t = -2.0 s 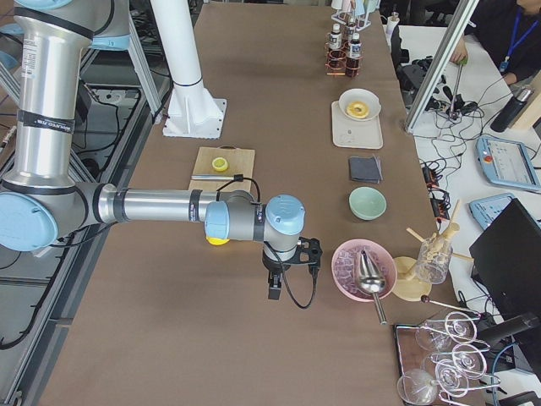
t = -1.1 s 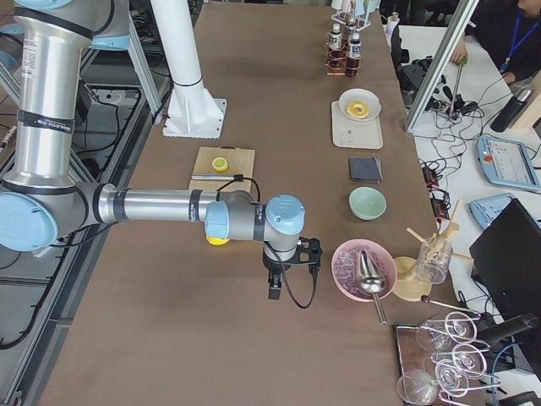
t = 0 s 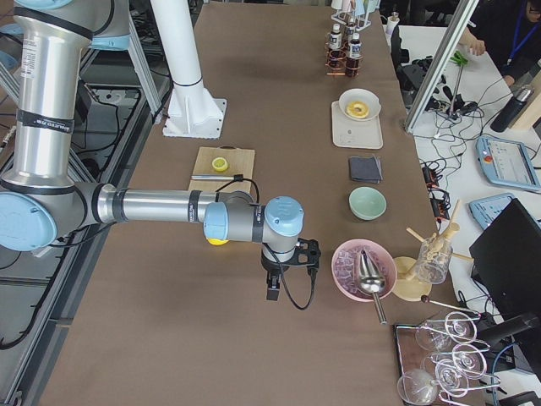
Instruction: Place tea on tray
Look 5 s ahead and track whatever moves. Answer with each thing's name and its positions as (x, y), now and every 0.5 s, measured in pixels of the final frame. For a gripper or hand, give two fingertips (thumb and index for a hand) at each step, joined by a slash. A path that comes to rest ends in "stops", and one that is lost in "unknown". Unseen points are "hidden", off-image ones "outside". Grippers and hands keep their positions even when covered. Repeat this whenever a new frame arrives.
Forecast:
hand on the left: (484, 47)/(481, 54) (493, 54)/(490, 62) (502, 61)/(499, 69) (507, 66)/(504, 74) (506, 65)/(503, 73) (507, 62)/(504, 69) (511, 55)/(510, 63) (512, 35)/(521, 44) (513, 15)/(532, 25) (515, 10)/(532, 18) (517, 11)/(525, 17)
robot's left gripper: outside outside outside outside (330, 6)/(329, 13) (331, 21)/(330, 29) (333, 27)/(332, 34) (334, 30)/(334, 35) stops
robot's right gripper: (273, 266)/(271, 295) (285, 251)/(287, 280) (301, 230)/(303, 258) (305, 221)/(307, 249) stops

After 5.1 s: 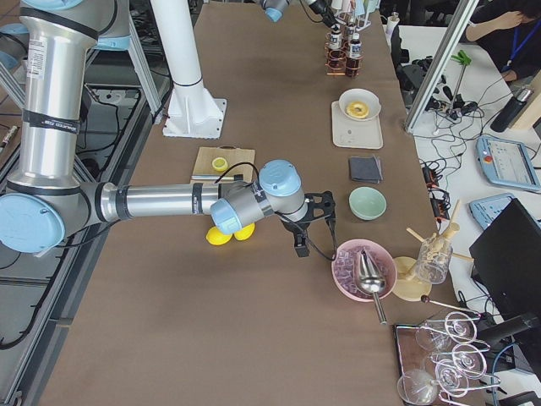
tea bottle with white cap: (335, 47) (336, 35) (337, 22) (336, 18) (328, 34) (314, 62) (302, 88) (299, 96) (296, 104) stops
hand on the left: (517, 12)/(524, 17) (516, 9)/(523, 14) (514, 7)/(523, 11) (513, 5)/(522, 9) (514, 4)/(522, 8) stops
robot's left gripper: (337, 27)/(336, 32) (339, 26)/(338, 29) (348, 5)/(348, 7) outside (337, 6)/(335, 9) (318, 49)/(315, 52) (301, 77)/(297, 80) (297, 84)/(293, 88) (297, 86)/(293, 90) (298, 76)/(289, 83) (302, 55)/(293, 60)

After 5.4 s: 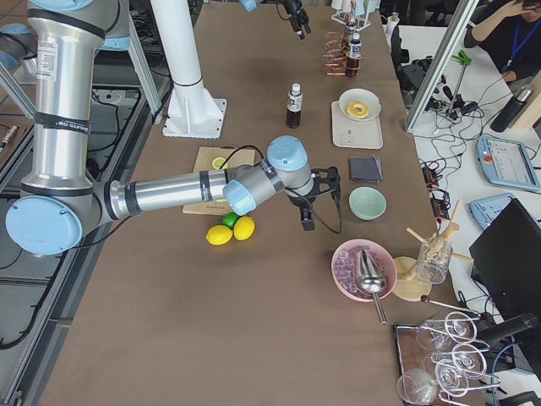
robot's left gripper: (308, 36)/(302, 42) (302, 11)/(296, 18) (301, 2)/(294, 10) stops
robot's right gripper: (309, 201)/(312, 227) (316, 152)/(319, 175) (315, 96)/(316, 115) (301, 70)/(299, 86) (297, 71)/(295, 84) (295, 76)/(293, 89) (294, 79)/(292, 91) (293, 82)/(292, 93) (294, 83)/(293, 94) stops

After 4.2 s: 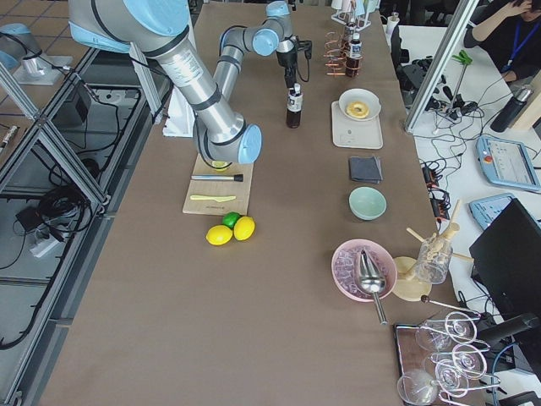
tea bottle with white cap: (294, 107) (294, 107) (294, 107) (312, 108) (333, 110) (354, 111) (357, 115) (359, 119) (360, 123) stops
robot's right gripper: (294, 84)/(293, 94) (295, 85)/(294, 95) (295, 87)/(294, 95) (298, 87)/(297, 91) (319, 84)/(319, 89) (355, 89)/(355, 94) (365, 99)/(365, 104) (364, 101)/(364, 106) (364, 102)/(364, 107) (364, 102)/(365, 108) (367, 94)/(368, 106)

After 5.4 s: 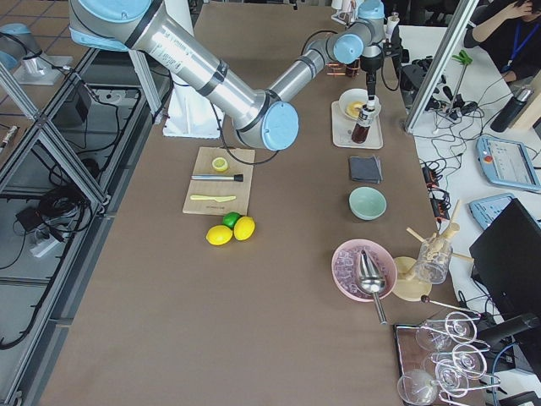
hand on the left: (517, 4)/(527, 1) (517, 4)/(527, 1) (517, 4)/(527, 1) (517, 4)/(527, 1) (518, 4)/(527, 1) (519, 4)/(528, 1) (521, 4)/(531, 1) (526, 4)/(536, 3) (529, 4)/(539, 4) stops
robot's left gripper: (302, 4)/(295, 11) (299, 2)/(294, 9) outside/(291, 4) outside outside stops
robot's right gripper: (370, 85)/(370, 100) (355, 105)/(360, 121) (338, 140)/(344, 159) (301, 200)/(307, 222) (272, 249)/(272, 276) (264, 267)/(262, 296) (273, 276)/(272, 306) (276, 280)/(276, 310) stops

